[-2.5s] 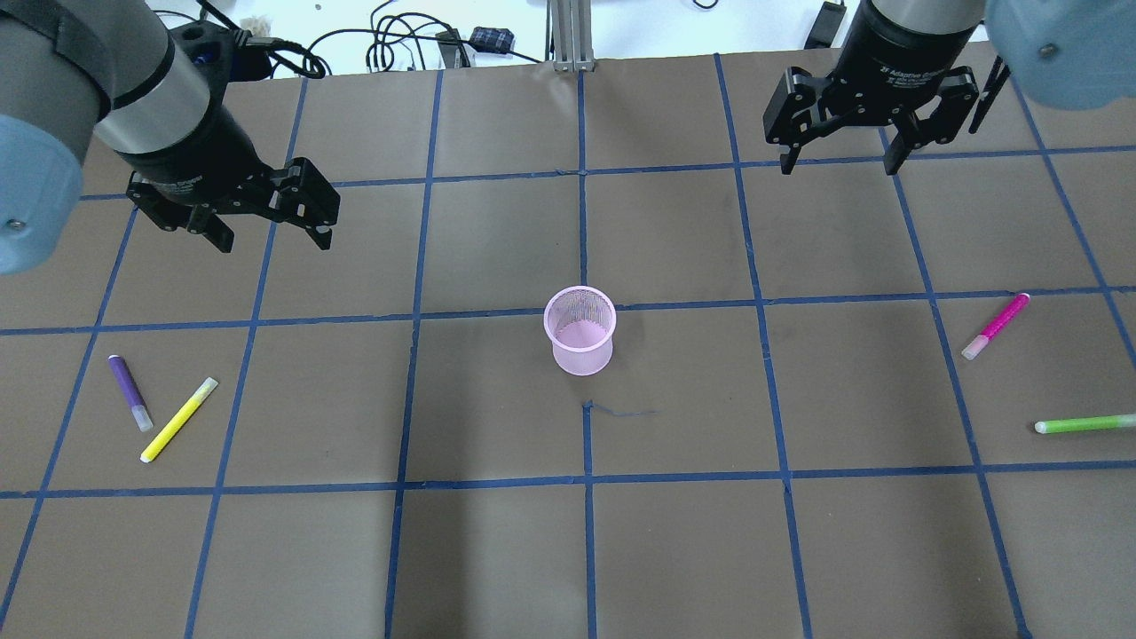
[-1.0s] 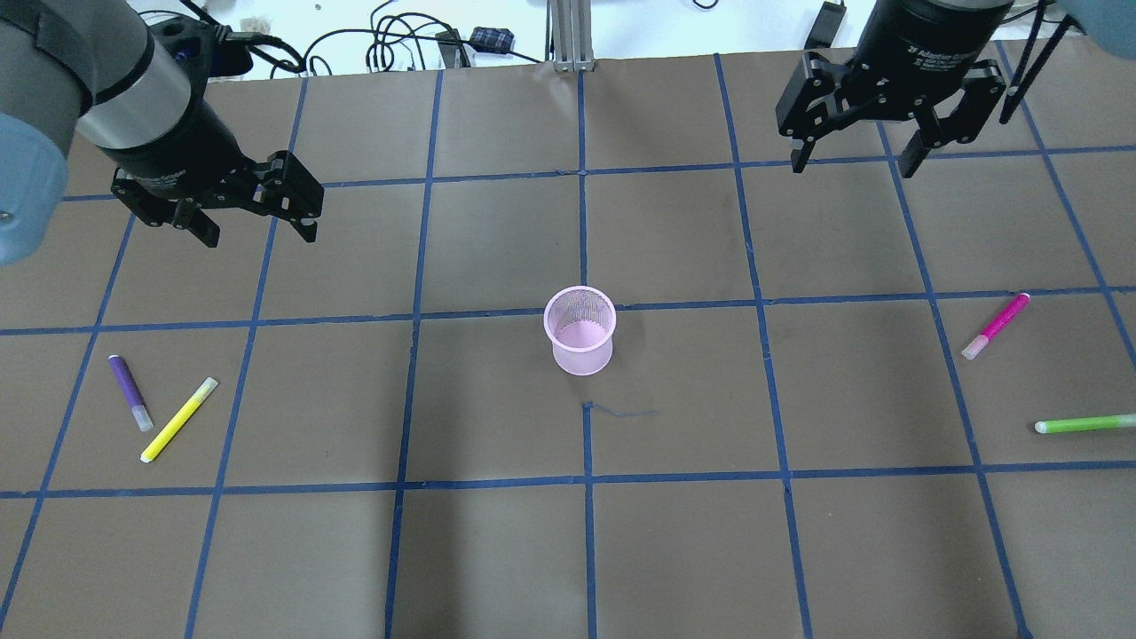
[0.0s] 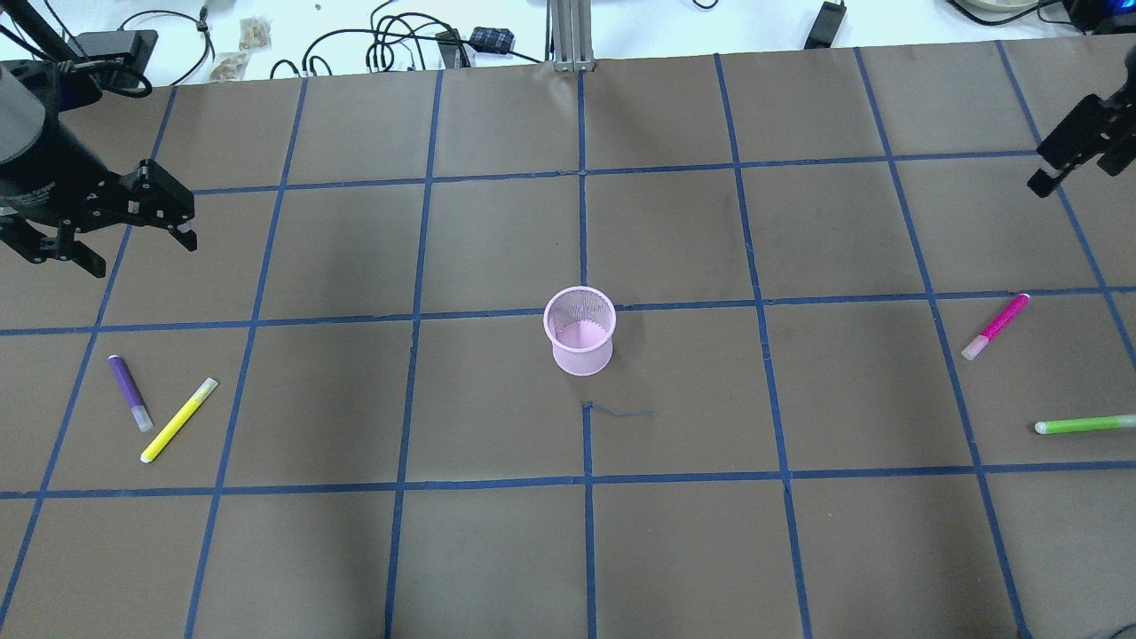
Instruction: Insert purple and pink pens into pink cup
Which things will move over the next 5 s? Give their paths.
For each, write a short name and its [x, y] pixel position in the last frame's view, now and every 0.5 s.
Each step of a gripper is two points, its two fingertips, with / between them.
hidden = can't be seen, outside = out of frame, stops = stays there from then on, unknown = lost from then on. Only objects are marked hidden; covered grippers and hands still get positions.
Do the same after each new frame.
pink pen: [996, 327] [996, 327] [996, 327] [996, 327] [996, 327] [996, 327] [993, 326] [987, 319] [989, 290] [940, 257] [831, 243]
robot's left gripper: [110, 270]/[194, 246] [70, 286]/[151, 257] [47, 317]/[128, 291] [51, 344]/[125, 319] [56, 357]/[125, 332] [75, 362]/[137, 337] [86, 368]/[143, 345] [95, 371]/[146, 350] [107, 371]/[142, 357] [113, 371]/[137, 361] [116, 365]/[127, 361]
robot's right gripper: [1033, 190]/[1099, 171] [1071, 216]/[1088, 169] [1070, 247]/[1054, 193] [1047, 299]/[1011, 244] [1025, 328]/[980, 282] [1015, 328]/[978, 291] [1015, 325]/[985, 294] [1008, 312]/[1000, 304] [1034, 284]/[1026, 274] [981, 246]/[975, 235] [875, 231]/[871, 219]

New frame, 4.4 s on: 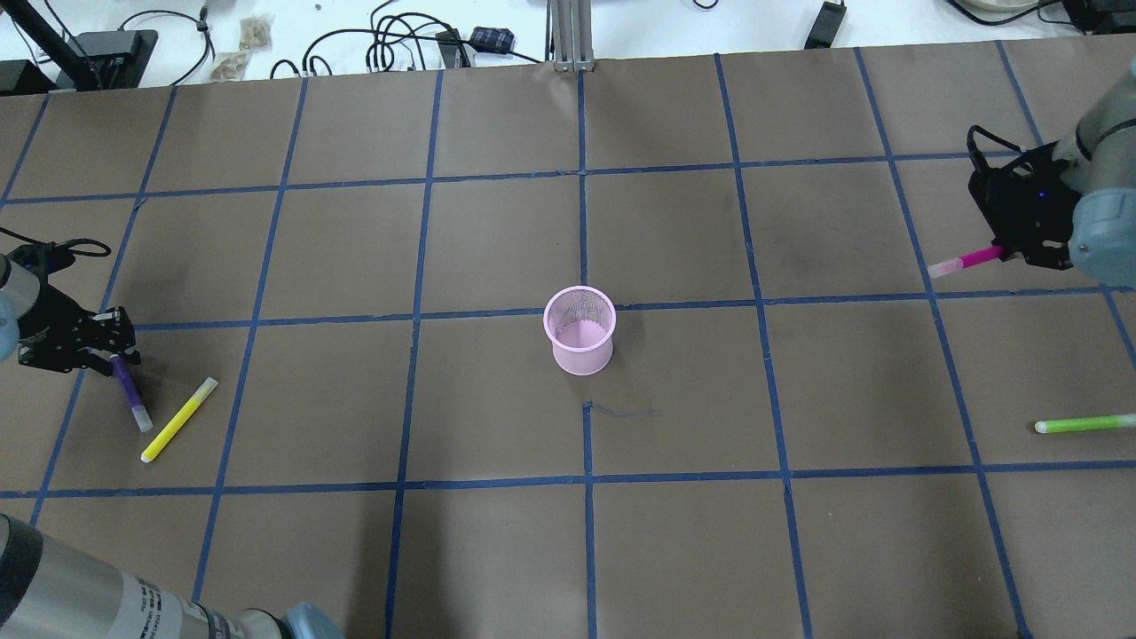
pink pen: [967, 261] [858, 247] [756, 244] [670, 270] [612, 294] hidden hidden [615, 317] [592, 328] stops
purple pen: [130, 392] [121, 388] [101, 367] [111, 319] [132, 304] [136, 304] [137, 304] [139, 299] [144, 290] [257, 242] [396, 215]
robot's left gripper: [110, 372]/[140, 360] [119, 367]/[129, 363] [90, 340]/[102, 336] [98, 273]/[110, 270] [128, 268]/[140, 265] [131, 268]/[143, 266] [130, 267]/[141, 265] [130, 267]/[141, 264] [132, 260]/[144, 258] [230, 193]/[242, 190] [380, 168]/[391, 163]
robot's right gripper: [1003, 256]/[996, 245] [901, 230]/[896, 218] [797, 244]/[795, 232] [704, 275]/[705, 263] [665, 307]/[666, 295] [647, 310]/[647, 297] [631, 312]/[631, 299] [629, 318]/[630, 290] [654, 294]/[660, 231] [724, 229]/[754, 159] [760, 192]/[819, 133]

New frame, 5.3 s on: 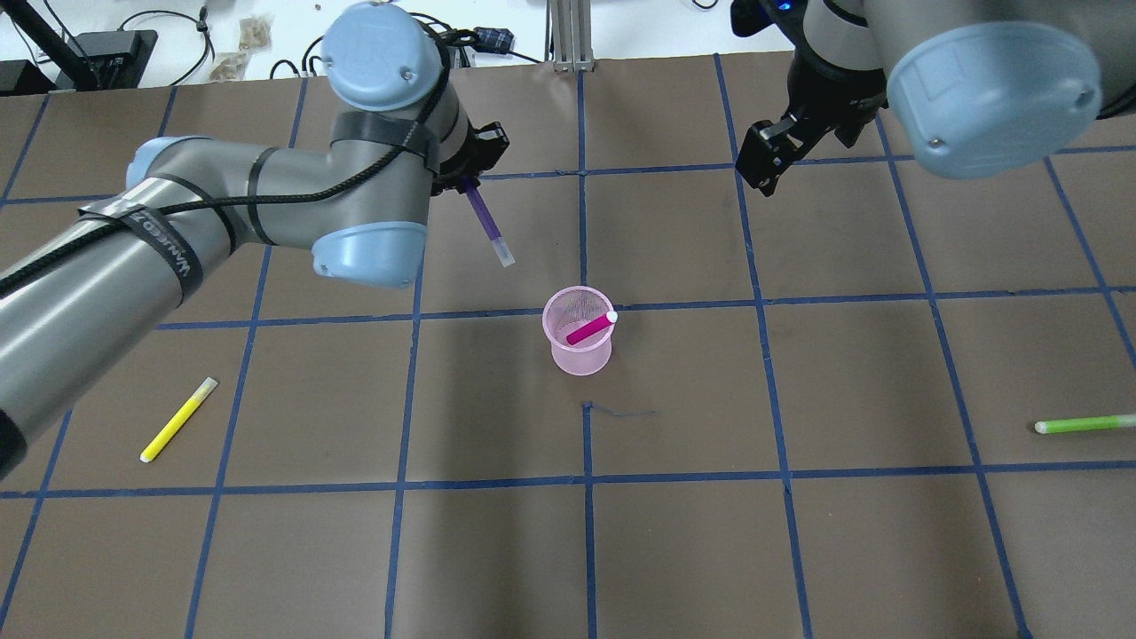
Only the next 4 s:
purple pen: [488, 224] [535, 256] [568, 291] [574, 309] hidden hidden [572, 318] stops
robot's left gripper: [461, 187]/[472, 181] [521, 217]/[532, 211] [539, 248]/[550, 243] [542, 265]/[553, 260] [549, 274]/[561, 268] [528, 283]/[584, 257] [505, 260]/[570, 230] [426, 214]/[498, 204] [305, 201]/[384, 200]
robot's right gripper: [763, 187]/[838, 144] [766, 180]/[857, 160] [768, 195]/[863, 184] stops

